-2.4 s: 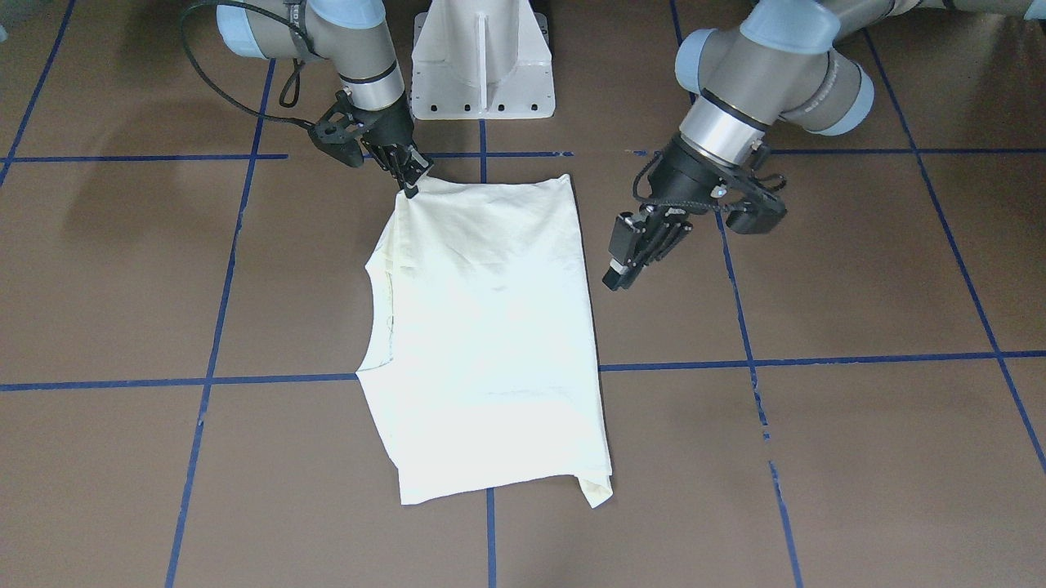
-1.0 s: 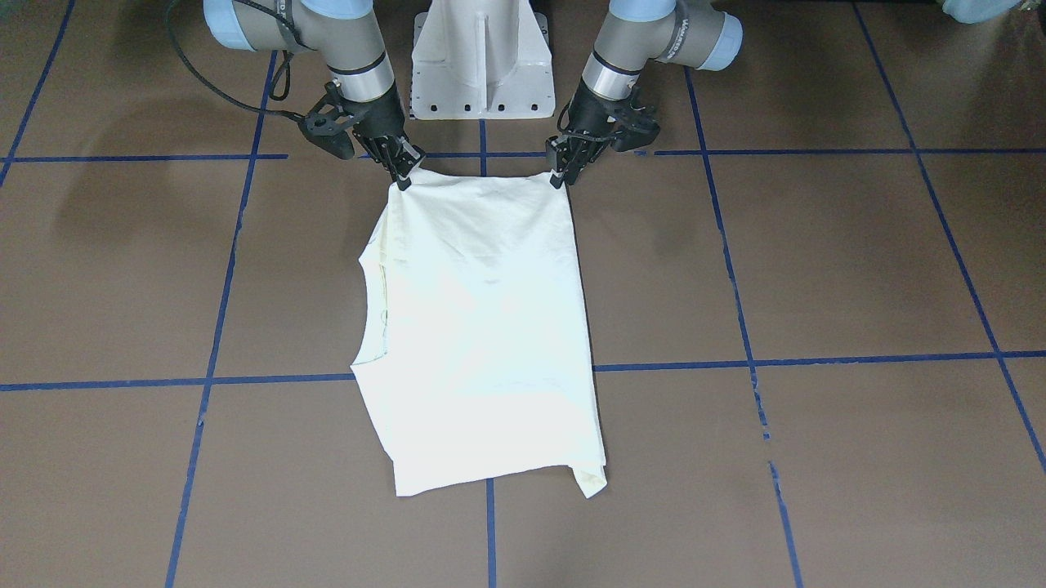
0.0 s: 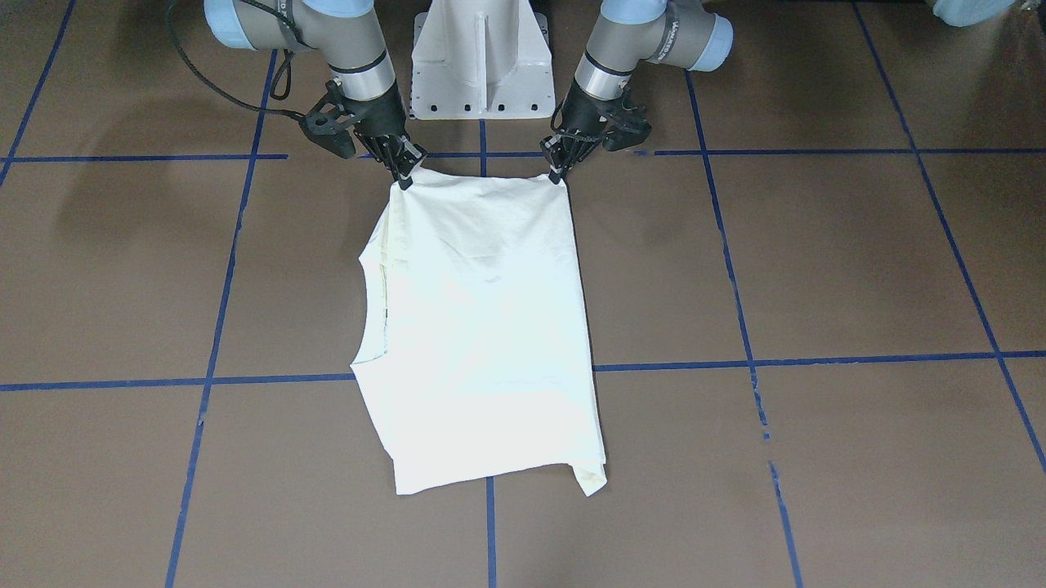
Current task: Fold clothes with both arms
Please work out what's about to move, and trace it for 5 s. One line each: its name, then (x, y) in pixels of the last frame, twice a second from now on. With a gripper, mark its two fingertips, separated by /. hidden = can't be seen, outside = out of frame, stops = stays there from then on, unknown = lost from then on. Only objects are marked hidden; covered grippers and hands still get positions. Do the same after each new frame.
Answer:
white T-shirt: (482, 332) (475, 295) (470, 285) (466, 287) (469, 312) (473, 325) (476, 338) (476, 344) stops
robot's left gripper: (554, 183)/(554, 183) (550, 151)/(549, 151) (546, 106)/(545, 106) (532, 212)/(531, 212) (549, 288)/(547, 289) (559, 331)/(557, 331) (567, 368)/(566, 369) (585, 383)/(571, 386) (594, 378)/(581, 380) (623, 358)/(617, 359) (638, 356)/(632, 357)
robot's right gripper: (407, 188)/(405, 187) (405, 161)/(403, 160) (401, 117)/(399, 116) (380, 206)/(378, 205) (381, 294)/(379, 292) (386, 344)/(384, 342) (392, 368)/(390, 366) (390, 378)/(387, 375) (405, 392)/(370, 360) (440, 344)/(414, 327) (445, 330)/(445, 330)

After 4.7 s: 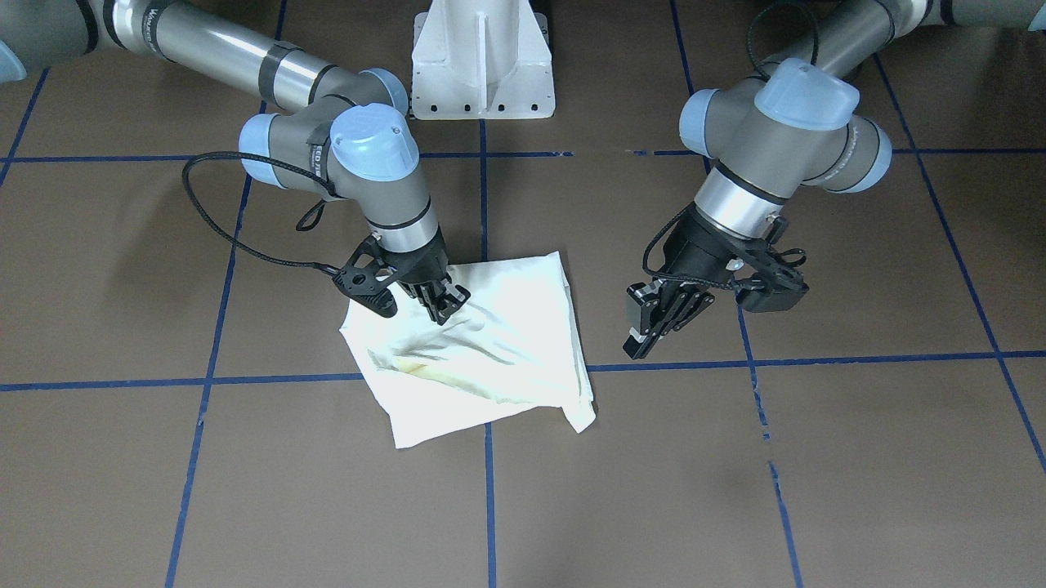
robot's left gripper: (633, 357)/(627, 358) (640, 355)/(634, 355) (642, 350)/(636, 351) (641, 350)/(634, 351) (666, 334)/(662, 334) (574, 294)/(574, 294) (545, 276)/(544, 276) (551, 278)/(551, 278) (576, 269)/(575, 269) (656, 252)/(656, 252) (820, 242)/(819, 242)
robot's right gripper: (446, 326)/(435, 319) (438, 355)/(438, 355) (370, 442)/(370, 442) (319, 465)/(319, 465) (149, 425)/(149, 425) (70, 375)/(70, 375) (65, 369)/(65, 369) (66, 368)/(66, 368) (64, 362)/(64, 362) (26, 301)/(26, 301) outside

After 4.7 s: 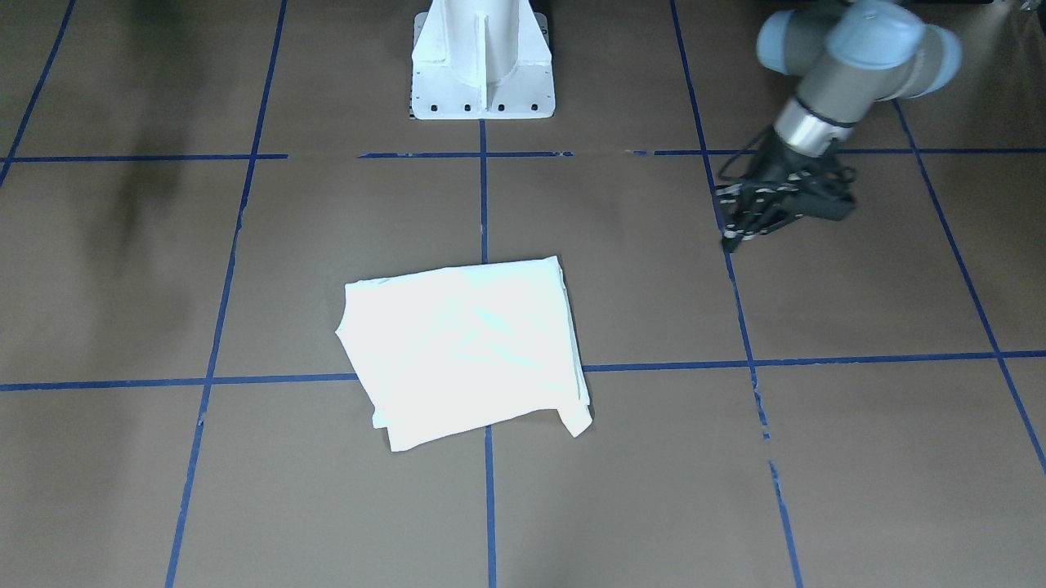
robot's left gripper: (714, 252)/(714, 252) (895, 232)/(893, 232) outside/(1007, 206) outside/(1033, 175) outside outside outside outside outside stops

